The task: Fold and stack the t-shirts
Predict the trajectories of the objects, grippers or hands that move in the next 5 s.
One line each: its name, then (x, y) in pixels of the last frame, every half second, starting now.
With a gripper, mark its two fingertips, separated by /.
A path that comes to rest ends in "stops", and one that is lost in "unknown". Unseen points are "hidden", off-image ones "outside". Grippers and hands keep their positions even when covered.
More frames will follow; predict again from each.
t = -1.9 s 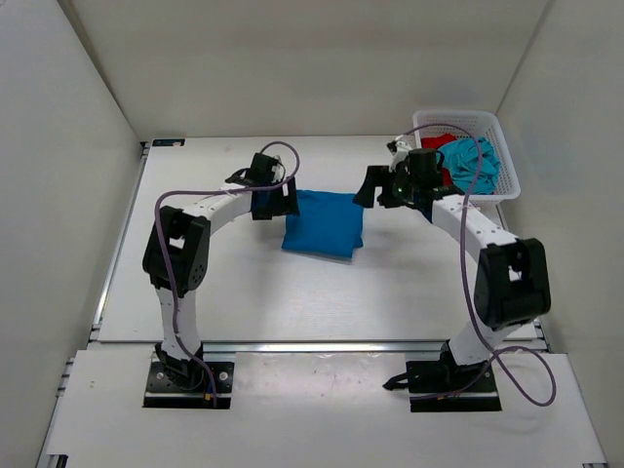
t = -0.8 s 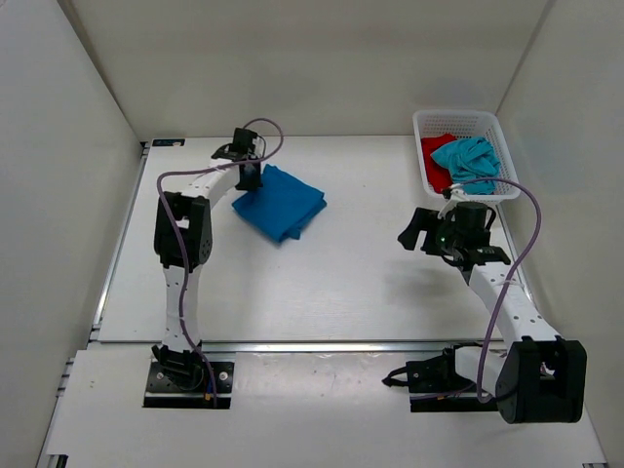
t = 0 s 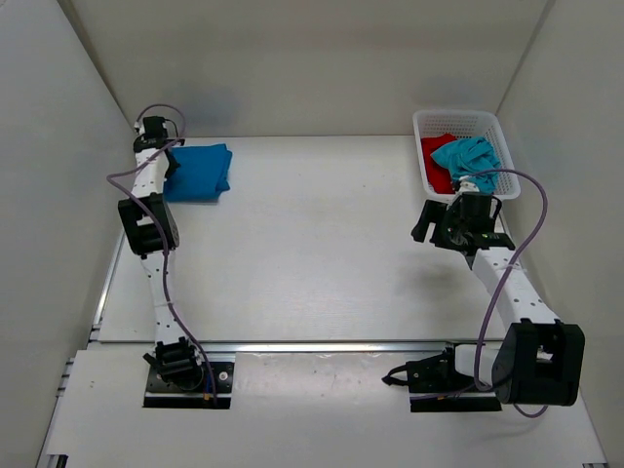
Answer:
teal t-shirt: (470, 164) (470, 164) (470, 164) (470, 166) (465, 154) (433, 108) (353, 172) (339, 264) (335, 289) (334, 286) (339, 274)
robot's left gripper: (166, 174)/(166, 174) (144, 164)/(169, 150) (211, 145)/(243, 136) (246, 230)/(276, 226) (242, 222)/(273, 217) (242, 218)/(272, 212) (221, 218)/(251, 209) (251, 266)/(280, 266) (278, 276)/(300, 280) (299, 274)/(303, 275) (295, 257)/(295, 257)
robot's right gripper: (414, 232)/(438, 237) (415, 226)/(440, 230) (444, 149)/(472, 156) (451, 154)/(476, 161) (469, 150)/(472, 150) (479, 87)/(482, 88) (377, 186)/(380, 186) (390, 229)/(412, 233) (383, 271)/(402, 276) (374, 266)/(388, 269) (390, 252)/(390, 252)

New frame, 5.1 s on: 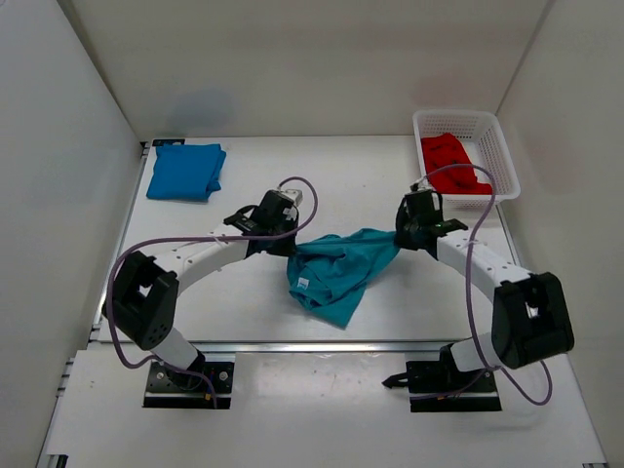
teal t-shirt: (340, 272) (334, 130) (332, 208) (356, 236) (357, 238) (357, 238) (357, 238) (357, 238) (354, 229) (402, 186) (401, 188)
robot's left gripper: (294, 251)/(294, 251) (289, 99)/(289, 99) (240, 241)/(272, 243) (238, 265)/(265, 262) (253, 285)/(272, 285) (259, 278)/(270, 278) (269, 280)/(269, 280) (266, 268)/(266, 268) (267, 230)/(267, 230) (234, 59)/(234, 59) (268, 160)/(268, 160)
robot's right gripper: (397, 241)/(397, 241) (425, 104)/(425, 104) (426, 225)/(426, 225) (423, 258)/(440, 265) (424, 284)/(437, 294) (434, 287)/(446, 298) (437, 292)/(448, 303) (436, 300)/(444, 308) (445, 263)/(445, 263) (475, 52)/(475, 52) (408, 116)/(408, 116)

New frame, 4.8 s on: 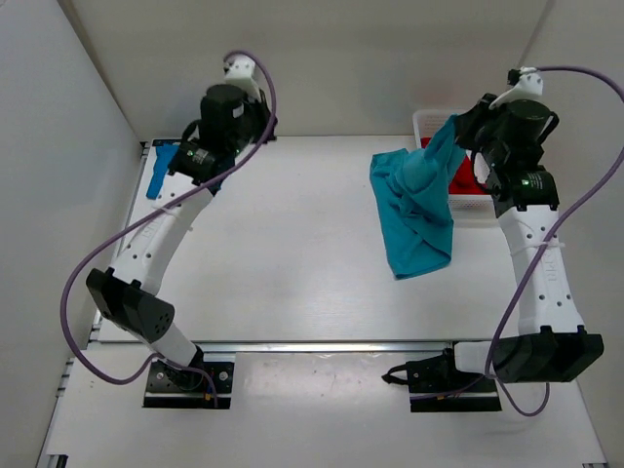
teal t-shirt: (416, 203) (381, 169) (332, 222) (331, 253) (331, 261) (334, 261) (351, 215) (343, 231) (334, 255) (324, 307) (320, 273)
robot's left gripper: (272, 117)/(272, 117) (245, 175)/(245, 175) (244, 179)/(245, 179) (248, 285)/(273, 285) (256, 273)/(279, 273) (274, 274)/(274, 274) (253, 133)/(253, 133) (113, 98)/(113, 98) (180, 112)/(180, 112) (244, 211)/(244, 211) (240, 179)/(240, 179)
robot's right gripper: (454, 117)/(454, 117) (357, 56)/(357, 56) (433, 139)/(433, 139) (418, 252)/(418, 252) (419, 254)/(419, 254) (423, 255)/(423, 255) (483, 159)/(483, 159) outside (531, 122)/(531, 122) (421, 211)/(421, 211) (423, 178)/(423, 178)

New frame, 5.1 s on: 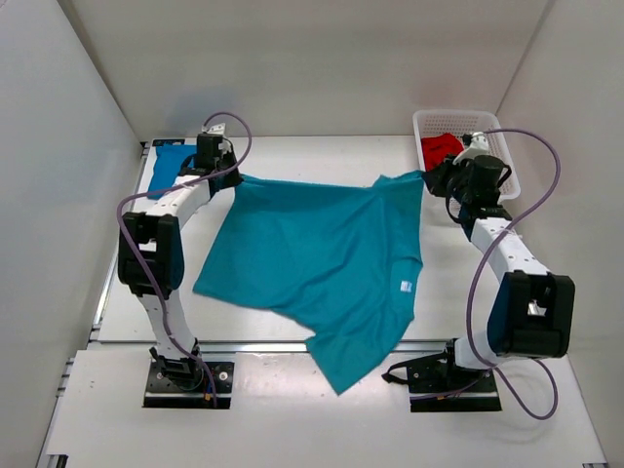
robot's left gripper: (239, 177)/(239, 177) (234, 193)/(234, 193) (204, 223)/(231, 211) (239, 215)/(266, 208) (234, 222)/(261, 214) (229, 223)/(256, 215) (229, 208)/(257, 200) (236, 224)/(264, 216) (231, 220)/(258, 211) (207, 211)/(237, 199) (196, 293)/(220, 277)
robot's right gripper: (424, 173)/(424, 173) (402, 236)/(402, 236) (385, 269)/(410, 274) (374, 223)/(399, 229) (345, 245)/(369, 245) (345, 263)/(370, 261) (377, 237)/(405, 242) (382, 240)/(410, 249) (380, 218)/(408, 222) (363, 228)/(394, 225) (356, 319)/(382, 307)

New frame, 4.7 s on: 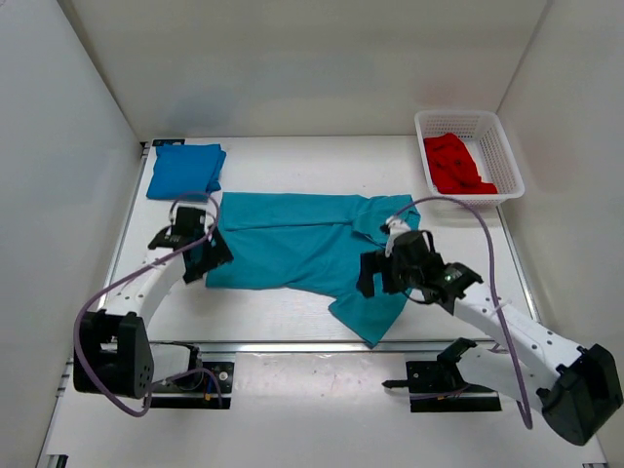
teal t-shirt: (321, 254) (321, 254) (320, 253) (319, 247) (317, 235) (320, 225) (320, 225) (313, 235) (303, 252) (303, 260) (303, 258)
robot's left gripper: (201, 276)/(229, 260) (197, 300)/(217, 284) (212, 284)/(213, 283) (216, 269)/(216, 269) (217, 238)/(217, 238) (217, 219)/(223, 214) (216, 197)/(240, 179) (241, 231)/(267, 218) (262, 323)/(290, 323) (243, 282)/(271, 276) (232, 278)/(261, 268)
robot's right gripper: (358, 286)/(387, 278) (353, 335)/(378, 321) (360, 340)/(381, 326) (372, 299)/(372, 299) (386, 238)/(386, 238) (393, 206)/(396, 205) (379, 202)/(403, 200) (364, 246)/(390, 248) (346, 199)/(370, 199) (334, 218)/(360, 212) (331, 254)/(356, 253)

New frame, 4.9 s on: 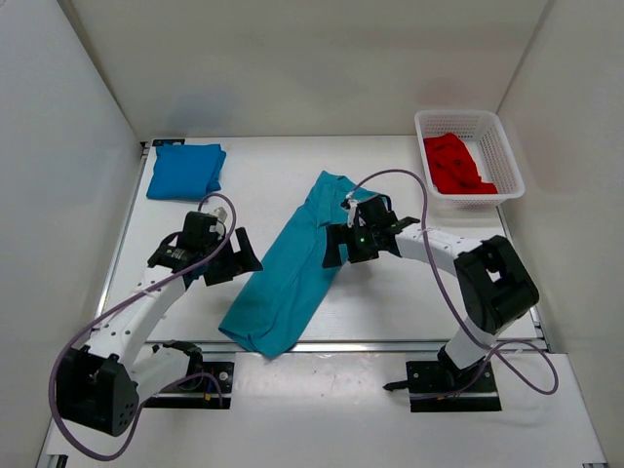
teal t-shirt: (303, 260) (303, 253) (302, 246) (302, 246) (302, 246) (302, 246) (304, 242) (307, 226) (307, 217) stops
robot's left gripper: (232, 277)/(261, 267) (232, 282)/(262, 272) (232, 281)/(262, 273) (226, 306)/(254, 298) (242, 311)/(259, 305) (250, 313)/(257, 310) (256, 313)/(256, 313) (276, 256)/(276, 256) (280, 222)/(280, 222) (266, 218)/(292, 206) (244, 262)/(268, 251)
robot's right gripper: (324, 265)/(348, 261) (337, 213)/(360, 215) (333, 169)/(353, 170) (318, 225)/(343, 213) (307, 330)/(317, 305) (300, 337)/(307, 313) (303, 326)/(303, 326) (317, 261)/(317, 261) (317, 219)/(317, 219) (315, 215)/(329, 199) (323, 269)/(335, 254)

